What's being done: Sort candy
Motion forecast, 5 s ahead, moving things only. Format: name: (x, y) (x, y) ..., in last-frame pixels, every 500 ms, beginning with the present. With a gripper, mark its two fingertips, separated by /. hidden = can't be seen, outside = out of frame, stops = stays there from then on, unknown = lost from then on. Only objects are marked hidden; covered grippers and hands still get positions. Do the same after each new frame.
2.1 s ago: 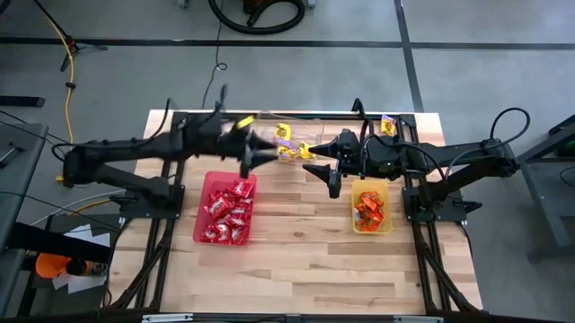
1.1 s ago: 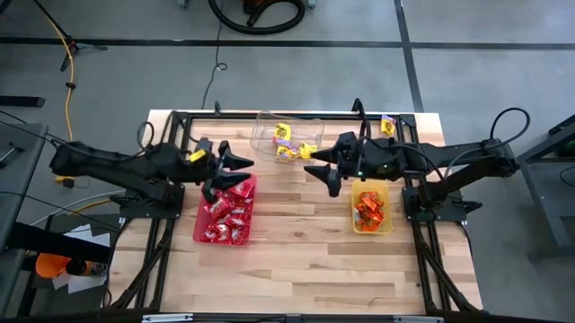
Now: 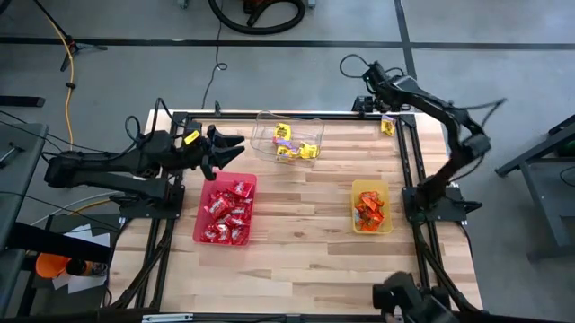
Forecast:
yellow wrapped candy: (388, 125) (388, 125) (388, 127) (379, 130) (369, 134) (370, 135) (370, 135) hidden (330, 135) (308, 153) (303, 151)
robot's left gripper: (244, 140)/(244, 148) (244, 138)/(244, 146) (243, 136)/(244, 144) (228, 128)/(228, 137) (233, 142)/(233, 151) (232, 138)/(233, 146) (231, 135)/(232, 142) (225, 135)/(225, 143) (228, 147)/(226, 157) (243, 147)/(242, 156) (256, 149)/(255, 157)
robot's right gripper: (371, 106)/(385, 106) (376, 125)/(389, 123) (381, 126)/(388, 124) (374, 100)/(374, 100) (368, 113)/(371, 113) (365, 129)/(377, 130) (362, 135)/(373, 135) (357, 123)/(358, 123) (330, 142)/(330, 142) (310, 162)/(310, 161) (297, 127)/(298, 127)

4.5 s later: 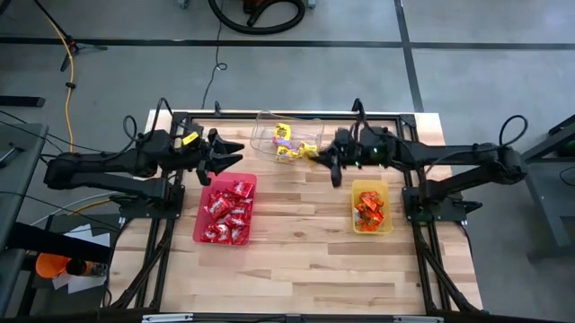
yellow wrapped candy: (308, 153) (303, 151) (298, 149) stops
robot's left gripper: (243, 147)/(242, 156) (256, 149)/(255, 157) (255, 149)/(254, 157) (254, 150)/(254, 160) (243, 165)/(241, 170) (223, 178)/(223, 178) (225, 182)/(225, 182) stops
robot's right gripper: (310, 162)/(310, 161) (297, 127)/(298, 127) (296, 131)/(302, 124) (331, 162)/(332, 156) (335, 180)/(335, 180) (337, 181)/(337, 181) (337, 184)/(337, 184) (345, 191)/(345, 191) (359, 195)/(359, 195) (365, 189)/(365, 189) (360, 194)/(360, 194)

